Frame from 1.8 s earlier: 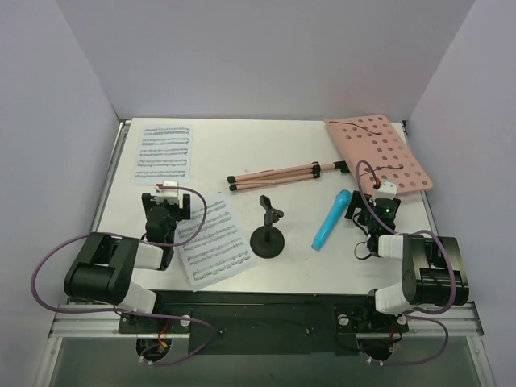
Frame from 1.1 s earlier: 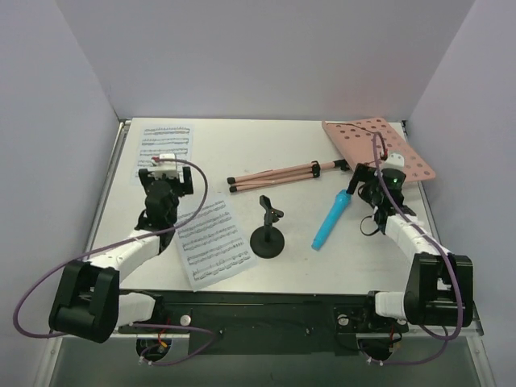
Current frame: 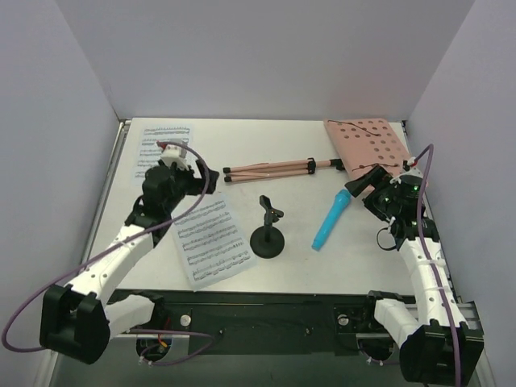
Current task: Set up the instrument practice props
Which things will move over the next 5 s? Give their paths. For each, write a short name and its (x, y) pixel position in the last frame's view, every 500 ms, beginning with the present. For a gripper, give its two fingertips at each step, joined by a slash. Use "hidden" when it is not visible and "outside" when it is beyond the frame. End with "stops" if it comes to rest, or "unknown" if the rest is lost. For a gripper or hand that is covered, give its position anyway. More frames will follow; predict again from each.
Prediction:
black microphone stand: (268, 231) (268, 231) (268, 231) (272, 188) (241, 139) (245, 134) stops
robot's left gripper: (194, 171)/(218, 173) (234, 224)/(252, 240) (267, 208)/(284, 227) (287, 182)/(292, 187) (228, 100)/(234, 101) (238, 116)/(255, 121) (232, 133)/(251, 140) (251, 150)/(263, 157) (258, 161)/(268, 164) (265, 183)/(276, 186) (272, 196)/(283, 200)
robot's right gripper: (347, 185)/(365, 200) (344, 182)/(365, 195) (344, 184)/(365, 195) (343, 185)/(364, 196) (339, 192)/(359, 203) (334, 188)/(352, 201) (328, 160)/(341, 179) (329, 167)/(342, 186) (330, 170)/(344, 189) (332, 176)/(345, 194) (329, 174)/(342, 189)

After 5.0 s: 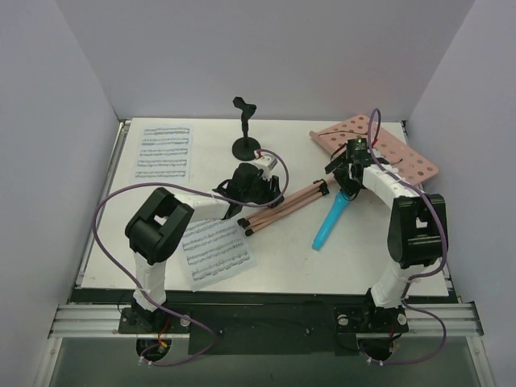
pink music stand: (357, 164) (356, 163) (356, 164) (349, 168) (341, 155) (335, 138) (321, 116) (305, 122) (297, 127) (291, 130) (289, 133)
blue toy microphone: (332, 219) (332, 219) (332, 219) (336, 221) (345, 228) (353, 234) (344, 227) (338, 223) (341, 225) (349, 231) (347, 229)
robot's left gripper: (272, 196)/(283, 200) (274, 195)/(284, 200) (273, 197)/(284, 202) (274, 206)/(283, 211) (276, 183)/(287, 192) (278, 192)/(288, 200) (284, 191)/(293, 198) (290, 168)/(297, 176) (299, 161)/(305, 169) (304, 163)/(311, 173) (309, 165)/(315, 172)
robot's right gripper: (329, 174)/(342, 189) (325, 173)/(335, 185) (329, 182)/(335, 188) (331, 186)/(335, 190) (324, 184)/(328, 187) (320, 169)/(323, 171) (314, 165)/(317, 166) (300, 176)/(302, 175) (292, 187)/(295, 185) (288, 190)/(290, 188) (288, 191)/(296, 184)

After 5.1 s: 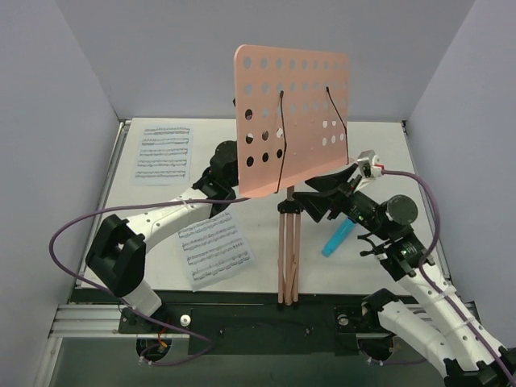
pink music stand: (289, 133) (287, 131) (292, 127) (297, 139) (283, 124) (276, 115) (275, 114) (271, 114) (263, 108) (277, 110) (290, 106)
robot's left gripper: (306, 163)/(312, 171) (302, 159)/(309, 169) (301, 138)/(308, 152) (291, 128)/(299, 141) (281, 122)/(290, 132) (281, 121)/(290, 131) (283, 122)/(291, 131) (280, 120)/(288, 130) (285, 122)/(291, 132) (296, 121)/(302, 134) (306, 119)/(311, 132)
robot's right gripper: (295, 192)/(306, 178) (303, 215)/(313, 203) (296, 227)/(304, 217) (280, 219)/(291, 210) (273, 204)/(284, 195) (265, 195)/(274, 188) (264, 192)/(271, 186) (266, 195)/(269, 192) (280, 202)/(284, 199) (288, 203)/(292, 200) (299, 207)/(303, 204)

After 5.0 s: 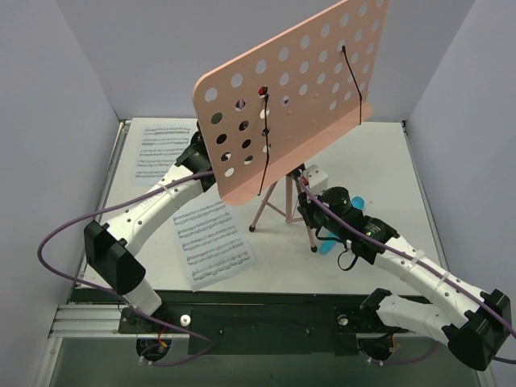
pink music stand: (291, 106) (300, 109) (308, 113) (319, 115) (325, 117) (327, 117) (338, 115) (312, 99) (308, 103) (310, 108) (301, 108)
robot's left gripper: (307, 119)/(312, 133) (315, 124)/(319, 138) (321, 129)/(325, 143) (322, 130)/(327, 146) (320, 137)/(326, 157) (322, 155)/(325, 162) (328, 154)/(330, 160) (315, 145)/(317, 153) (314, 147)/(315, 156) (313, 154)/(313, 163) (308, 158)/(306, 167)
robot's right gripper: (300, 207)/(304, 205) (305, 214)/(309, 212) (306, 217)/(310, 215) (306, 218)/(310, 215) (308, 217)/(313, 215) (308, 215)/(313, 213) (309, 213)/(314, 211) (306, 210)/(310, 208) (306, 214)/(310, 212) (297, 218)/(302, 216) (287, 217)/(291, 215)

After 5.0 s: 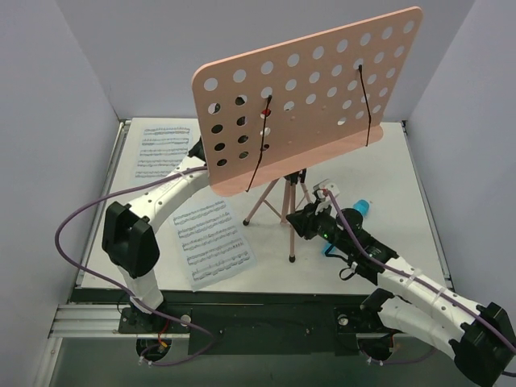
pink music stand: (301, 108) (297, 105) (294, 105) (298, 103) (290, 98) (290, 97) (295, 103) (296, 104) (305, 100) (304, 94) (302, 87)
robot's left gripper: (307, 157)/(305, 167) (306, 158)/(303, 166) (291, 143)/(297, 167) (296, 143)/(308, 162) (300, 152)/(303, 157) (301, 158)/(302, 163) (307, 162)/(306, 168) (307, 163)/(306, 168) (309, 162)/(307, 168) (308, 159)/(306, 165) (307, 157)/(304, 162)
robot's right gripper: (286, 217)/(291, 214) (278, 222)/(281, 219) (276, 223)/(279, 220) (276, 222)/(279, 219) (276, 221)/(279, 218) (273, 223)/(276, 219) (271, 222)/(275, 218) (270, 217)/(277, 209) (275, 210)/(278, 207) (273, 210)/(276, 207) (270, 209)/(273, 207)

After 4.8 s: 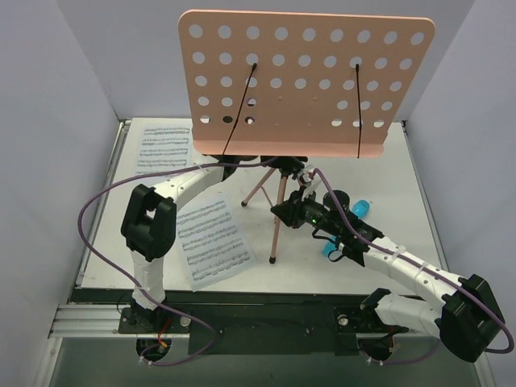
pink music stand: (300, 89) (306, 84) (304, 78) (286, 70) (268, 65) (252, 66) (239, 69) (232, 77) (228, 82) (224, 87) (206, 103)
sheet of music: (211, 240) (211, 240) (211, 240) (211, 240) (211, 240) (211, 240) (211, 240) (212, 242) (213, 248) (214, 254) (216, 265)
robot's left gripper: (306, 159)/(304, 164) (307, 155)/(305, 161) (307, 153)/(304, 158) (293, 145)/(290, 150) (282, 141)/(280, 146) (272, 138)/(270, 143) (262, 140)/(260, 145) (263, 127)/(260, 148) (260, 139)/(259, 157) (239, 151)/(244, 169) (217, 152)/(231, 168)
robot's right gripper: (271, 210)/(274, 208) (269, 209)/(273, 207) (265, 208)/(269, 206) (252, 204)/(256, 202) (241, 203)/(245, 201) (231, 201)/(235, 199) (223, 202)/(227, 200) (216, 224)/(226, 214) (235, 253)/(246, 239) (263, 227)/(277, 217) (268, 216)/(281, 210)

